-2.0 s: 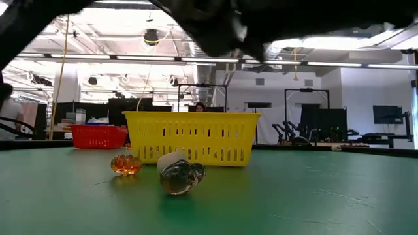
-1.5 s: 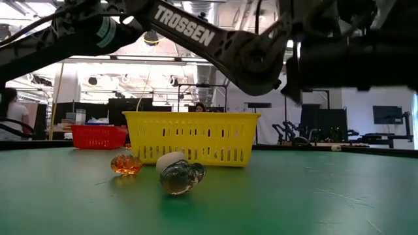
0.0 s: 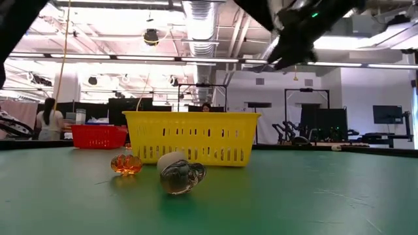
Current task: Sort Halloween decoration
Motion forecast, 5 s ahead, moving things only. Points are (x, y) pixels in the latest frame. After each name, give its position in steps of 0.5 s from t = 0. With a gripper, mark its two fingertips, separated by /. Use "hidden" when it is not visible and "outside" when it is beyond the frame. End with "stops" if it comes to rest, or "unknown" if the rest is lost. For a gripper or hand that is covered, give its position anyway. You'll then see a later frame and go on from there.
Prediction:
robot's left gripper: (280, 38)/(279, 38) outside outside (116, 14)/(116, 13) (113, 15)/(112, 13) (113, 15)/(112, 13) (113, 12)/(112, 10) (113, 12)/(112, 11) (113, 24)/(112, 23) (136, 79)/(136, 79) (140, 120)/(138, 121)
robot's right gripper: (269, 60)/(275, 66) (215, 100)/(222, 106) (197, 135)/(206, 137) (196, 142)/(205, 143) (197, 156)/(203, 155) (162, 123)/(168, 125) (107, 100)/(113, 102) (111, 97)/(117, 100) (125, 102)/(134, 106) (216, 57)/(221, 62) (259, 44)/(261, 50)

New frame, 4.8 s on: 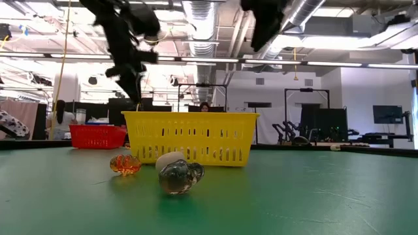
robot's left gripper: (139, 101)/(138, 102) (133, 138)/(129, 139) (138, 139)/(132, 141) (132, 144)/(126, 146) (128, 151)/(122, 153) (129, 150)/(125, 150) (137, 136)/(134, 136) (108, 118)/(107, 118) (106, 116)/(103, 116) (150, 59)/(132, 42) (115, 52)/(50, 38)
robot's right gripper: (249, 48)/(252, 53) (269, 32)/(271, 41) (277, 36)/(277, 45) (277, 34)/(277, 44) (276, 36)/(276, 46) (276, 36)/(276, 46) (276, 36)/(276, 46) (276, 36)/(277, 46) (275, 37)/(276, 48) (263, 36)/(263, 48) (260, 9)/(258, 28)

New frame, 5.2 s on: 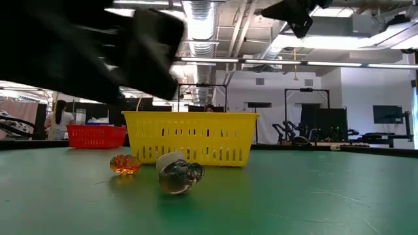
orange translucent pumpkin: (126, 164) (126, 164) (124, 164) (120, 162) (116, 161) stops
white toy skull: (172, 164) (172, 164) (174, 151) (179, 128) (184, 105) (212, 99) hidden hidden hidden hidden hidden
robot's left gripper: (173, 85)/(124, 86) (195, 139)/(164, 145) (188, 161)/(155, 171) (182, 167)/(159, 174) (187, 121)/(173, 123) (225, 96)/(221, 97) (213, 62)/(205, 59) (121, 56)/(87, 42) (124, 132)/(83, 138) (137, 158)/(103, 167) (131, 167)/(100, 174)
robot's right gripper: outside/(262, 15) outside/(260, 12) outside/(259, 19) outside/(259, 18) outside/(259, 17) outside/(259, 18) (266, 1)/(262, 23) outside/(286, 25) outside outside outside

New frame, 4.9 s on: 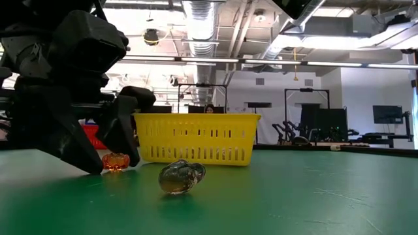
orange translucent pumpkin: (116, 161) (112, 150) (127, 67) hidden hidden hidden hidden hidden hidden hidden hidden
robot's left gripper: (132, 166)/(97, 174) (124, 166)/(108, 170) (133, 70)/(123, 69) (107, 94)/(108, 97) (95, 124)/(102, 125) (139, 98)/(144, 92) (138, 95)/(143, 93) (136, 98)/(141, 96) stops
robot's right gripper: outside outside outside outside/(249, 7) (247, 3)/(243, 31) (207, 82)/(218, 88) (201, 129)/(212, 131) (196, 142)/(207, 144) (195, 142)/(201, 144) (193, 144)/(198, 145) (177, 139)/(180, 140)

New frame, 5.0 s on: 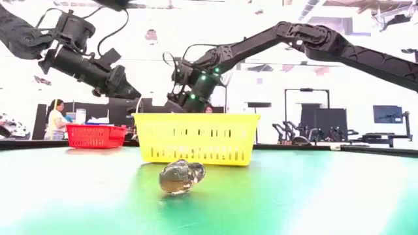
robot's right gripper: (177, 139)/(180, 140) (155, 133)/(158, 135) (135, 127)/(142, 127) (130, 150)/(145, 148) (141, 142)/(155, 140) (221, 107)/(233, 111) (231, 139)/(244, 139) (228, 154)/(240, 153) (232, 157)/(239, 156) (233, 113)/(235, 114) (308, 42)/(308, 49)

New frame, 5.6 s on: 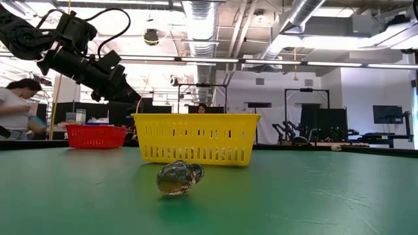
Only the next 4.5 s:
robot's left gripper: (135, 101)/(140, 99) (135, 101)/(140, 98) (143, 72)/(132, 63) outside outside (141, 12)/(119, 4) (173, 43)/(164, 38) (168, 58)/(157, 52) (166, 62)/(155, 57) (165, 64)/(154, 58)
robot's right gripper: outside outside (331, 19)/(327, 51) outside/(276, 12) (262, 63)/(263, 78) (305, 110)/(315, 108) (315, 137)/(326, 134) (325, 144)/(333, 140) (328, 138)/(335, 133) (340, 144)/(342, 139)

